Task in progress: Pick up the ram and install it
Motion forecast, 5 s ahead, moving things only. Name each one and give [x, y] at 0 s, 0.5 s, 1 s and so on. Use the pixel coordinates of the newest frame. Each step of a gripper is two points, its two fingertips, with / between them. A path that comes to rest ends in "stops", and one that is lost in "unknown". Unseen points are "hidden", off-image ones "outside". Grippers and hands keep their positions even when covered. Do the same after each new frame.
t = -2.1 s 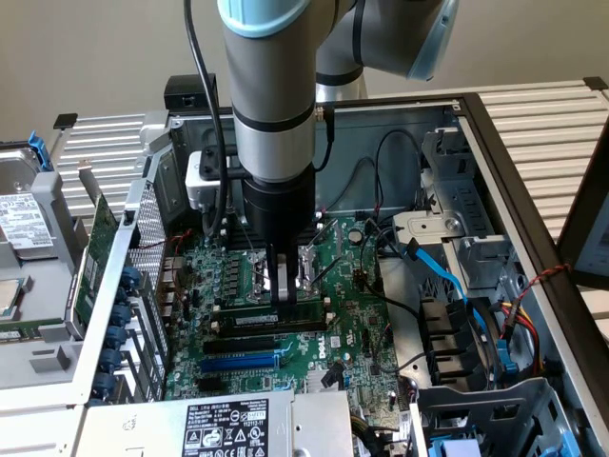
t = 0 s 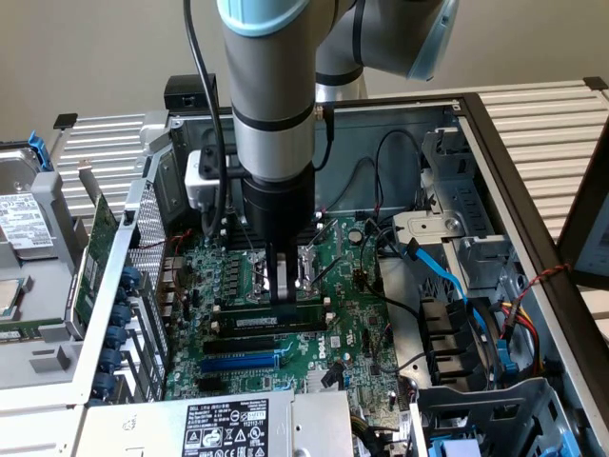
black robot gripper: [285, 325]/[285, 310] [285, 322]/[284, 309] [285, 320]/[284, 307] [284, 317]/[284, 307] [282, 313]/[282, 307] [278, 311]/[278, 307] stops

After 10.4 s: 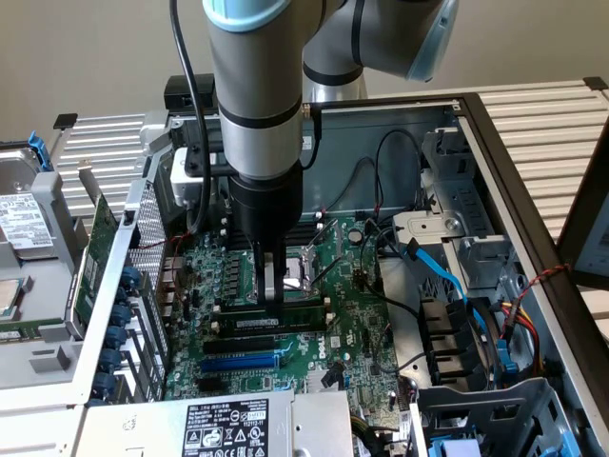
black robot gripper: [273, 316]/[273, 311] [273, 316]/[273, 311] [273, 317]/[273, 312] [273, 318]/[273, 313] [273, 317]/[273, 312] [273, 312]/[273, 307] [272, 307]/[272, 302] stops

